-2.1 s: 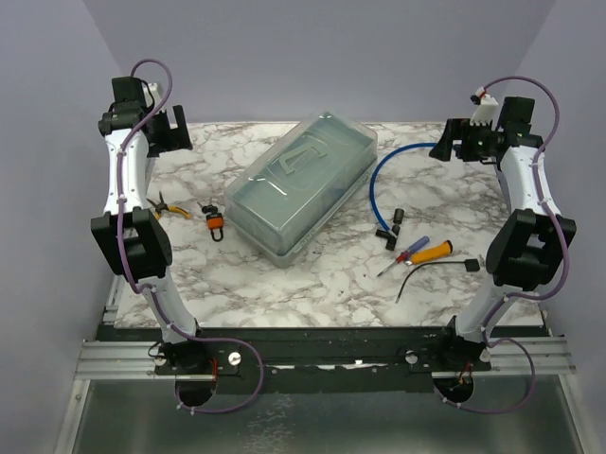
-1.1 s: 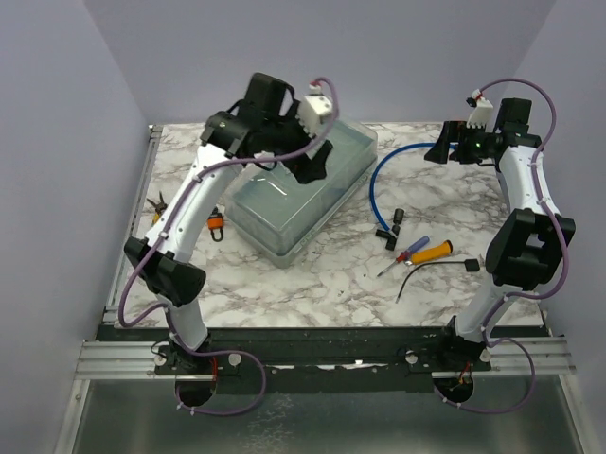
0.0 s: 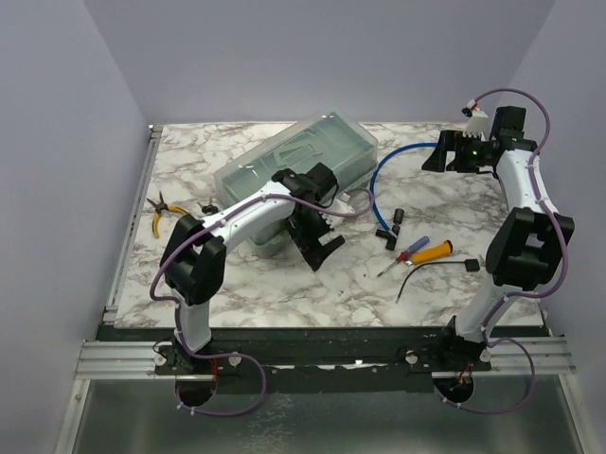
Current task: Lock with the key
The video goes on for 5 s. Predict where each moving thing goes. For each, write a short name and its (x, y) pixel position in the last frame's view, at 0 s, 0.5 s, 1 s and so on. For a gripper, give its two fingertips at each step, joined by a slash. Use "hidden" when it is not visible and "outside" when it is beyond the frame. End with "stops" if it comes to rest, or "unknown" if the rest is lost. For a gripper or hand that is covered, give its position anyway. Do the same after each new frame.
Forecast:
translucent green toolbox: (295, 179) (288, 160) (280, 141) (272, 122) stops
orange padlock: (215, 225) hidden hidden (215, 225) (215, 225) (215, 225) (215, 225) (220, 225) (238, 224) (272, 223) (291, 241)
black-headed keys on a ring: (208, 208) hidden hidden hidden (208, 208) (208, 208) hidden hidden hidden hidden (311, 226)
robot's left gripper: (302, 246)/(316, 269) (291, 214)/(310, 234) (273, 182)/(294, 199) (255, 156)/(277, 171) (222, 185)/(249, 190) (194, 220)/(224, 212) (200, 220)/(226, 213) (207, 223)/(224, 219) (234, 210)/(249, 210) (272, 215)/(285, 217) (295, 236)/(305, 239)
robot's right gripper: (424, 167)/(447, 168) (423, 170)/(446, 171) (422, 170)/(445, 171) (421, 170)/(443, 171) (413, 173)/(434, 173) (398, 177)/(418, 175) (391, 177)/(410, 174) (390, 178)/(409, 174) (390, 177)/(409, 173) (378, 194)/(393, 176) (335, 249)/(336, 211)

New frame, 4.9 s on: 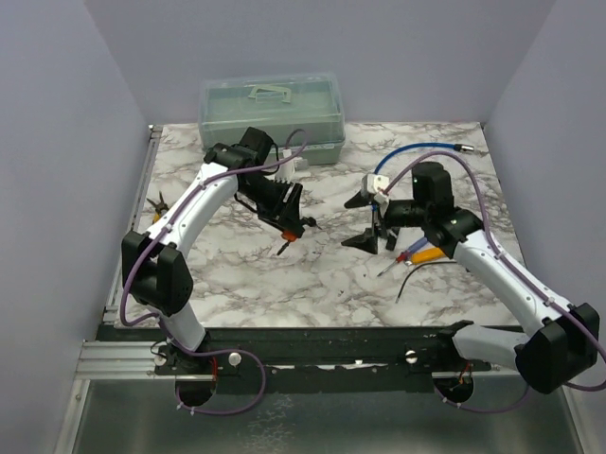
orange padlock: (289, 237) (299, 256) (302, 258) (301, 259) (306, 254) (309, 245) (309, 242) stops
black-headed keys on a ring: (309, 222) (321, 243) (324, 244) (324, 250) (328, 254) (329, 253) (327, 251) (327, 248) (327, 244) stops
robot's left gripper: (291, 231)/(301, 234) (304, 251)/(312, 256) (309, 253)/(316, 258) (308, 256)/(315, 260) (296, 220)/(312, 241) (285, 221)/(295, 250) (299, 227)/(303, 252) (308, 240)/(309, 245) stops
robot's right gripper: (342, 242)/(344, 206) (320, 265)/(314, 232) (315, 266)/(310, 244) (311, 256)/(309, 246) (317, 254)/(316, 245) (319, 248)/(320, 239) (316, 247)/(318, 239) (315, 246)/(316, 238) (312, 256)/(315, 229) (312, 259)/(311, 230) (310, 255)/(309, 235)

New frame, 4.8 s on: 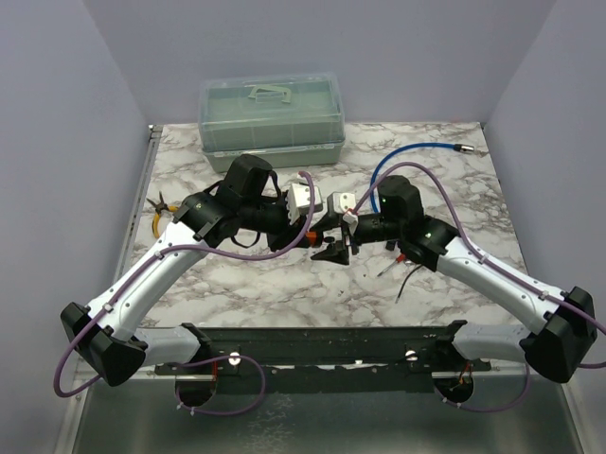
orange padlock: (309, 238) (310, 240) (326, 220) (334, 216) stops
black-headed keys on a ring: (329, 243) (334, 250) hidden hidden (358, 230) stops
robot's left gripper: (310, 238)/(311, 244) (310, 240)/(311, 247) (283, 193)/(298, 215) (297, 196)/(305, 205) (306, 208)/(312, 211) (317, 217)/(320, 222) (318, 217)/(321, 223) (320, 218)/(323, 223) (320, 209)/(322, 216) (320, 213)/(322, 218) (323, 216)/(323, 217)
robot's right gripper: (311, 257)/(309, 232) (310, 247)/(310, 240) (325, 227)/(326, 221) (340, 225)/(340, 220) (339, 223)/(337, 220) (340, 223)/(338, 220) (341, 225)/(339, 221) (340, 225)/(338, 221) (340, 226)/(338, 223) (339, 225)/(337, 221) (338, 222)/(336, 218)

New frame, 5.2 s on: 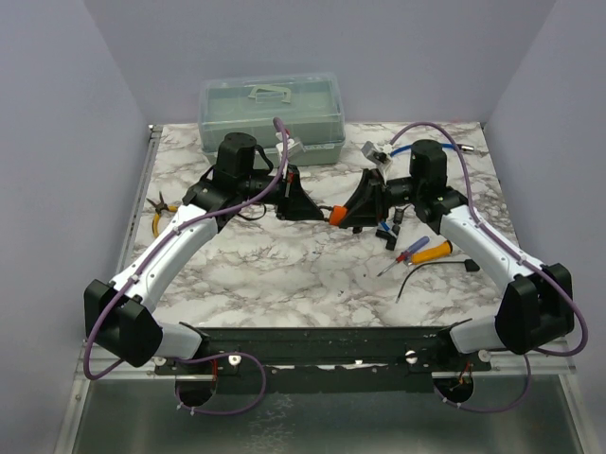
orange padlock: (335, 215) (336, 218) (335, 220) (335, 220) (324, 206) (326, 174) (302, 178) (297, 173) (294, 176) (292, 178) (288, 181)
black-headed keys on a ring: (357, 228) (357, 228) (357, 230) (358, 232) (346, 222) (344, 199) (313, 201) hidden hidden hidden hidden
robot's left gripper: (324, 215)/(325, 216) (327, 219)/(327, 220) (327, 223)/(328, 223) (328, 223)/(328, 223) (310, 210)/(311, 211) (292, 183)/(310, 182) (290, 183)/(308, 171) (282, 188)/(298, 171) (286, 189)/(298, 170) (290, 184)/(298, 169) (290, 182)/(295, 172)
robot's right gripper: (338, 222)/(336, 217) (337, 223)/(336, 218) (336, 225)/(334, 221) (336, 225)/(333, 221) (324, 217)/(324, 212) (327, 179)/(330, 175) (298, 181)/(304, 178) (293, 179)/(300, 176) (292, 180)/(299, 177) (289, 183)/(295, 180) (284, 187)/(298, 180)

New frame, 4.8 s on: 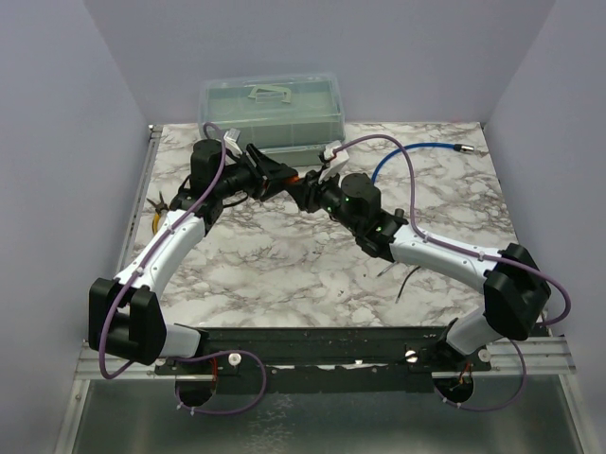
orange padlock: (292, 180) (282, 183) (281, 185) (281, 186) (265, 167) (242, 191) (218, 254) (212, 271) (215, 267) stops
black-headed keys on a ring: hidden (293, 202) (293, 204) (294, 204) (294, 210) (298, 215) (295, 219) (292, 223) (291, 227) (290, 232) (268, 239)
robot's left gripper: (291, 182)/(296, 172) (282, 184)/(287, 174) (282, 185)/(287, 176) (280, 185)/(285, 175) (261, 162)/(267, 151) (238, 185)/(250, 179) (214, 259)/(228, 261) (210, 272)/(223, 275) (212, 268)/(225, 270) (207, 261)/(236, 265) (196, 217)/(226, 209)
robot's right gripper: (288, 184)/(295, 181) (290, 194)/(305, 185) (291, 199)/(296, 195) (294, 198)/(294, 198) (295, 203)/(295, 203) (297, 207)/(298, 207) (295, 213)/(296, 213) (294, 217)/(295, 217) (292, 222)/(293, 221) (290, 225)/(290, 224) (273, 230)/(273, 230)

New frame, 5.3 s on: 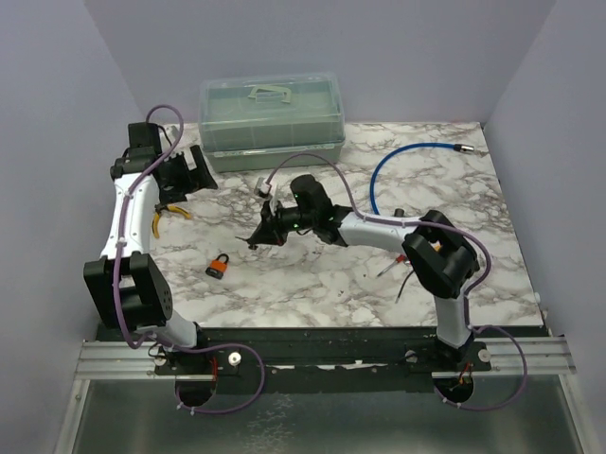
black-headed keys on a ring: (251, 244) (239, 286) (239, 283) (240, 280) stops
thin black cable lock: (441, 270) (441, 270) (441, 270) (441, 270) (441, 270) (441, 270) (441, 270) (441, 270) (442, 268) (436, 265) (426, 261)
robot's left gripper: (187, 197)/(216, 185) (176, 192)/(202, 177) (177, 191)/(203, 176) (179, 192)/(207, 179) (177, 183)/(209, 184) (212, 183)/(241, 192) (241, 196)/(266, 209) (255, 200)/(277, 214) stops
robot's right gripper: (250, 241)/(250, 241) (236, 278)/(236, 277) (237, 274)/(237, 271) (238, 266)/(237, 249) (304, 230)/(311, 203) (387, 229)/(399, 207) (459, 258)/(470, 235) (465, 278)/(469, 253) (469, 274)/(471, 258) (470, 266)/(471, 256) (454, 258)/(454, 247)

